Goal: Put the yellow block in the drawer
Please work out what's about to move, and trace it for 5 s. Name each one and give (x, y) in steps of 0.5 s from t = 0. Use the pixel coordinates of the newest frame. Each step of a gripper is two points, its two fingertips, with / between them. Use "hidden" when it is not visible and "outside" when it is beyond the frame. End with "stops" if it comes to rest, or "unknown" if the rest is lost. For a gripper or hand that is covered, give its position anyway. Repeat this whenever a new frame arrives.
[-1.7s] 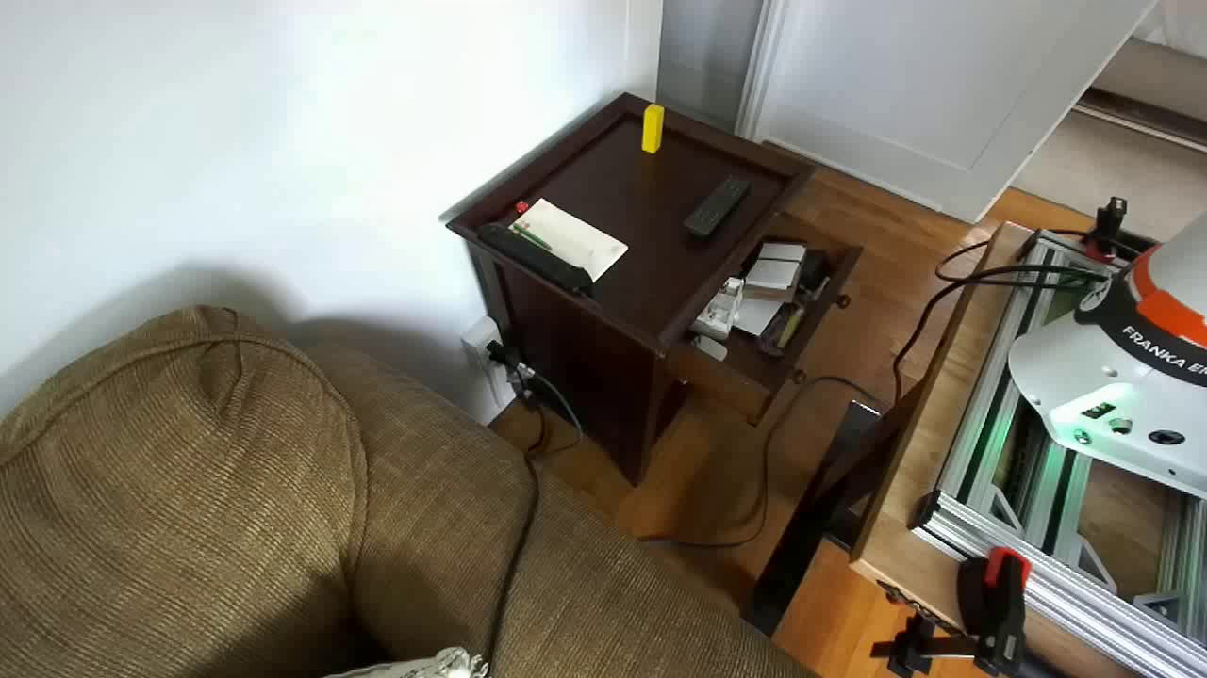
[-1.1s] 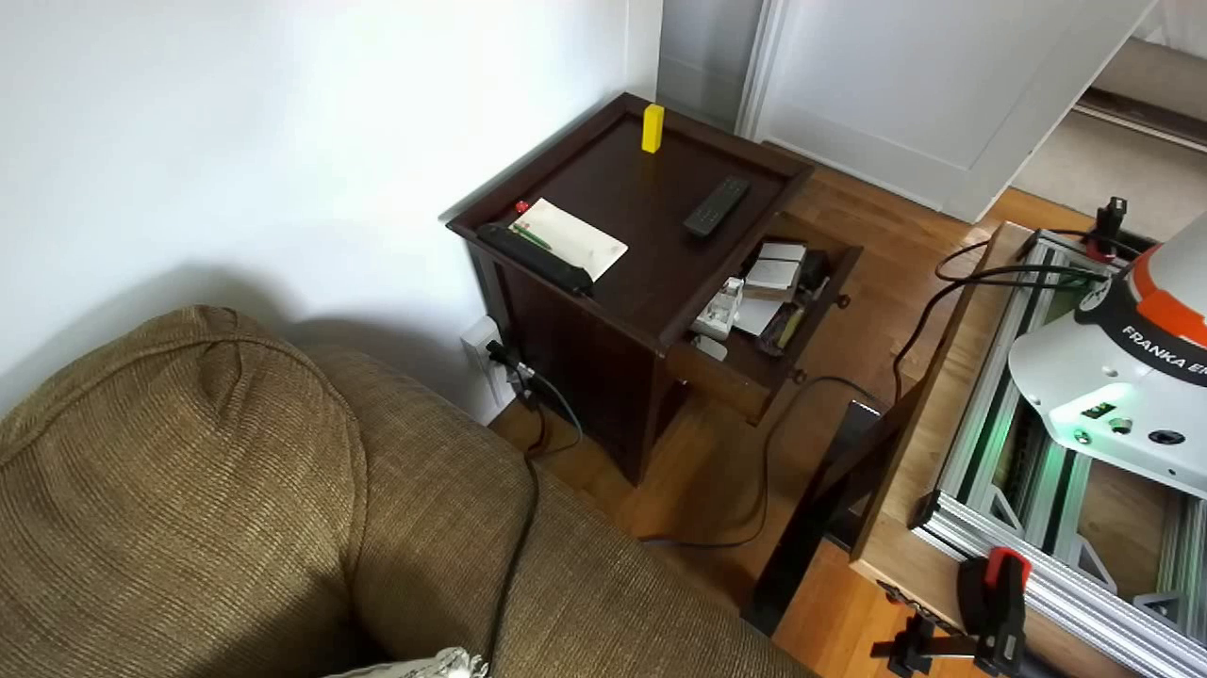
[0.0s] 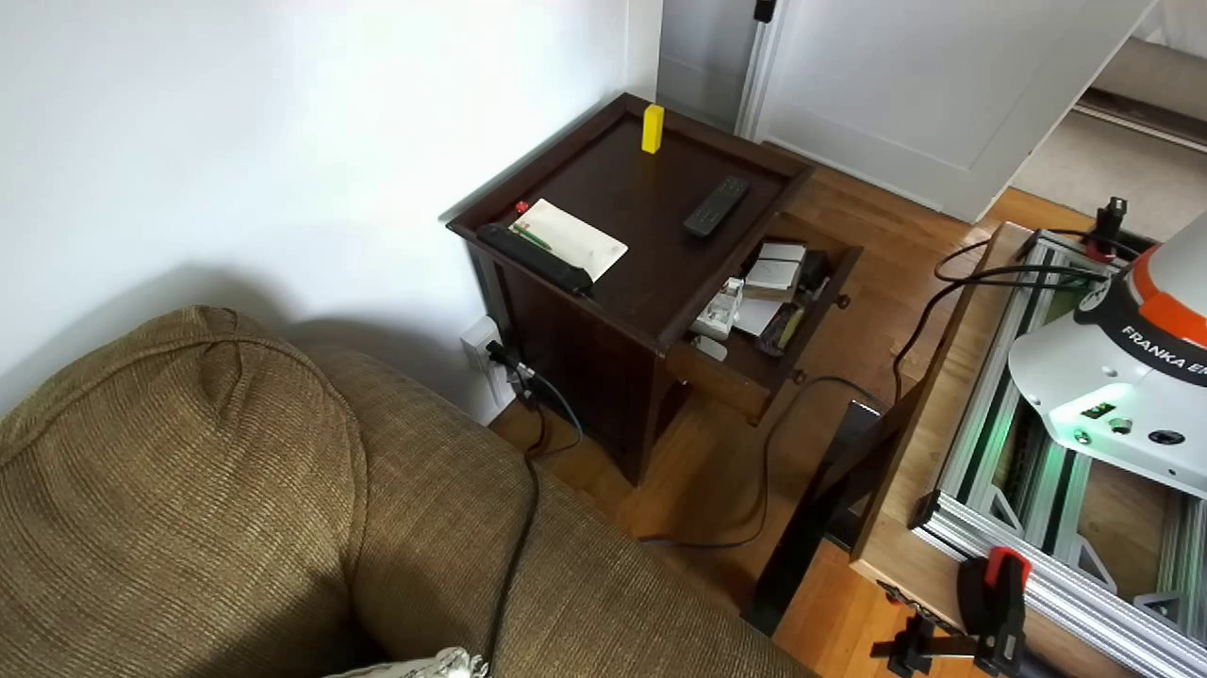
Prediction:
yellow block: (653, 128) (653, 128) (653, 128) (653, 128) (653, 128) (653, 128) (653, 128) (653, 128) (654, 128) (680, 140) (716, 156)
gripper: outside/(767, 17) (737, 17)/(702, 37) (718, 39)/(684, 59) (714, 39)/(680, 59) (699, 56)/(667, 78) (684, 75)/(657, 99) (675, 85)/(652, 108) (666, 98)/(649, 116) (663, 108)/(656, 116) (688, 102)/(678, 109) (751, 113)/(739, 118)

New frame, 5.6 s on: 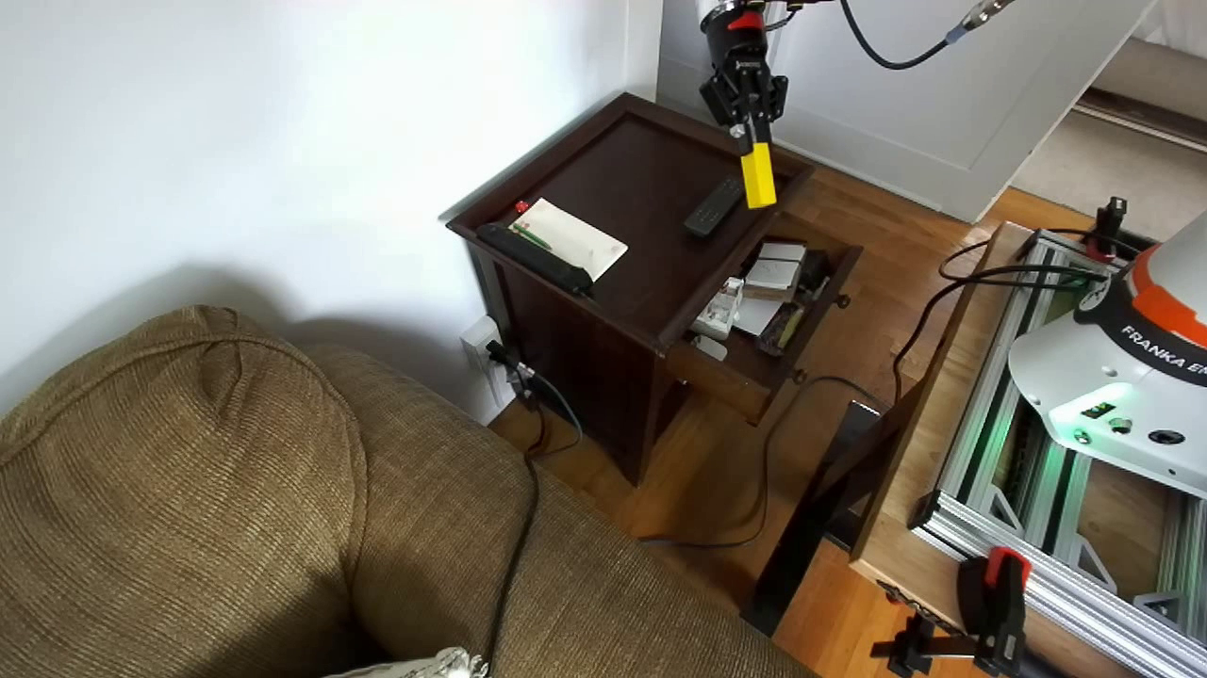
yellow block: (758, 175) (758, 190) (760, 189) (770, 206) (792, 246) (789, 284) (772, 314) (756, 337) (743, 345) stops
gripper: (769, 151)/(753, 153) (774, 168)/(756, 166) (775, 167)/(757, 165) (782, 179)/(763, 178) (807, 227)/(788, 228) (806, 263)/(787, 263) (784, 298)/(764, 297) (777, 311)/(757, 308) (801, 306)/(752, 297) (824, 249)/(762, 247) (854, 155)/(791, 173)

